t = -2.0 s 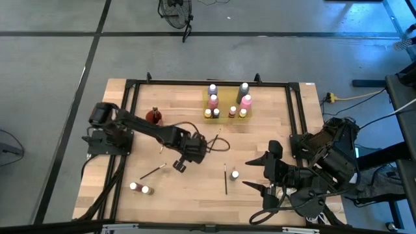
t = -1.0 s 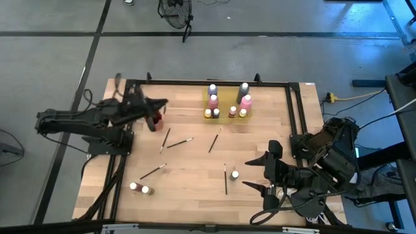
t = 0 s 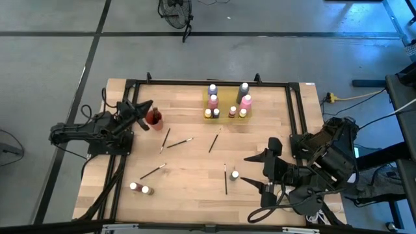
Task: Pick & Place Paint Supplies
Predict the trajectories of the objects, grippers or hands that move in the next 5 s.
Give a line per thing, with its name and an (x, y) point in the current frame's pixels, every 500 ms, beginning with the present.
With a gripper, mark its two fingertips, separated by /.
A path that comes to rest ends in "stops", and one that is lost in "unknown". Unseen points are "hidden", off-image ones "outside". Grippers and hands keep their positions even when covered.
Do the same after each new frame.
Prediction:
robot's left gripper: (153, 101)/(153, 101) (153, 102)/(153, 102) (152, 101)/(152, 102) (149, 97)/(152, 100) (141, 95)/(140, 100) (168, 127)/(166, 134) (147, 161)/(146, 168) (148, 171)/(147, 177) (146, 172)/(144, 181) (146, 180)/(143, 190) (145, 178)/(142, 187)
robot's right gripper: (241, 177)/(244, 159) (241, 177)/(245, 159) (241, 177)/(245, 159) (241, 178)/(244, 160) (240, 174)/(245, 156) (237, 170)/(242, 152) (233, 161)/(238, 144) (227, 160)/(231, 143) (225, 164)/(229, 146) stops

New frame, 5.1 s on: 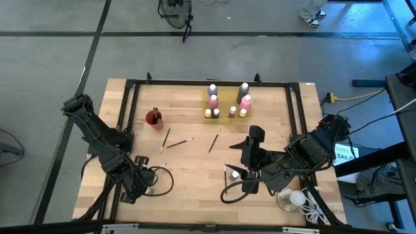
robot's left gripper: (145, 180)/(142, 189) (147, 181)/(144, 191) (146, 182)/(145, 191) (148, 184)/(146, 193) (146, 186)/(145, 195) (147, 186)/(146, 195) (152, 187)/(150, 196) (153, 188)/(152, 196) (152, 189)/(151, 195) (151, 159)/(151, 166) (186, 127)/(187, 135)
robot's right gripper: (227, 165)/(230, 148) (227, 165)/(230, 147) (227, 164)/(230, 147) (227, 164)/(230, 147) (228, 164)/(230, 147) (228, 164)/(231, 147) (228, 164)/(231, 147) (228, 164)/(231, 147) (228, 165)/(231, 148) (227, 165)/(230, 148) (217, 154)/(221, 137)

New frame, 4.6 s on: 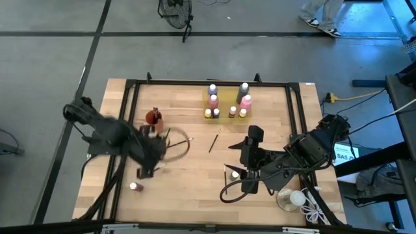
orange paint bottle with white cap: hidden hidden (207, 139) (207, 140) (207, 141) (207, 137) (216, 137) (226, 135) (226, 137) (226, 139) (221, 137)
robot's left gripper: (158, 152)/(157, 160) (196, 128)/(196, 136) (207, 133)/(207, 141) (211, 139)/(211, 147) (211, 138)/(211, 147) (212, 131)/(213, 141) (203, 123)/(204, 135) (213, 131)/(214, 144) (223, 130)/(224, 144) (235, 132)/(234, 149) (234, 135)/(234, 145)
robot's right gripper: (226, 165)/(229, 148) (216, 153)/(219, 136) (213, 154)/(215, 138) (211, 147)/(214, 131) (212, 147)/(213, 137) (213, 144)/(214, 137) (218, 142)/(220, 135) (225, 138)/(228, 130) (225, 142)/(228, 133) (225, 143)/(228, 134) (224, 147)/(227, 135)

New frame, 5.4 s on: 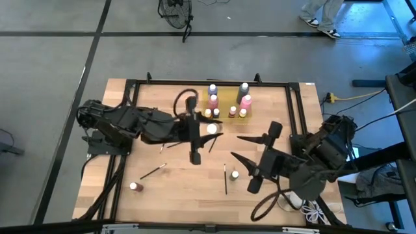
orange paint bottle with white cap: (212, 129) (215, 134) (216, 135) (216, 136) (227, 132) (242, 126) (249, 104) (248, 68) (247, 36) (245, 33) (237, 41)
robot's left gripper: (222, 124)/(223, 133) (223, 129)/(223, 138) (224, 131)/(224, 139) (224, 130)/(224, 138) (224, 126)/(225, 141) (213, 116)/(215, 132) (196, 117)/(201, 131) (192, 119)/(195, 133) (181, 108)/(184, 121) (177, 101)/(183, 114) (180, 93)/(188, 104)
robot's right gripper: (231, 150)/(237, 135) (223, 144)/(227, 128) (212, 143)/(214, 127) (212, 140)/(213, 132) (212, 143)/(213, 135) (232, 137)/(234, 130) (256, 97)/(258, 91) (252, 65)/(253, 59) (247, 30)/(247, 26) (248, 26)/(246, 23) (240, 33)/(238, 31)

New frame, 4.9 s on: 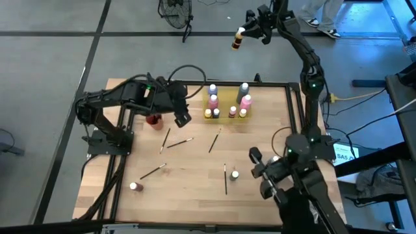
orange paint bottle with white cap: (238, 39) (234, 50) (229, 62) (228, 70) (228, 77) (228, 83) (228, 87) (228, 88) (228, 89) (233, 89) (251, 88)
robot's left gripper: (180, 94)/(188, 105) (181, 93)/(188, 104) (181, 92)/(188, 103) (181, 93)/(188, 104) (183, 90)/(190, 102) (183, 90)/(190, 101) (183, 88)/(189, 99) (184, 89)/(189, 100) (183, 89)/(189, 101) (176, 91)/(181, 103) (175, 90)/(179, 103)
robot's right gripper: (241, 32)/(239, 30) (234, 45)/(232, 42) (231, 57)/(229, 55) (230, 66)/(227, 63) (229, 73)/(227, 71) (229, 79)/(227, 77) (227, 85)/(225, 82) (228, 79)/(227, 76) (226, 81)/(225, 77) (227, 89)/(226, 85) (252, 85)/(253, 80)

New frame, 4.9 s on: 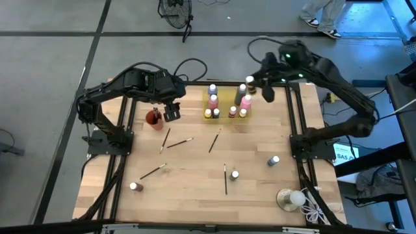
orange paint bottle with white cap: (251, 85) (252, 98) (255, 105) (254, 107) (254, 107) (252, 109) (250, 110) (249, 111) stops
robot's left gripper: (175, 90)/(179, 103) (176, 90)/(178, 103) (175, 89)/(178, 102) (176, 86)/(180, 98) (178, 84)/(182, 96) stops
robot's right gripper: (246, 83)/(247, 79) (256, 98)/(257, 94) (253, 101)/(256, 99) (253, 103)/(256, 100) (253, 104)/(255, 101) (252, 105)/(254, 102) (248, 107)/(250, 104) (249, 108)/(251, 106) (249, 109)/(251, 107) stops

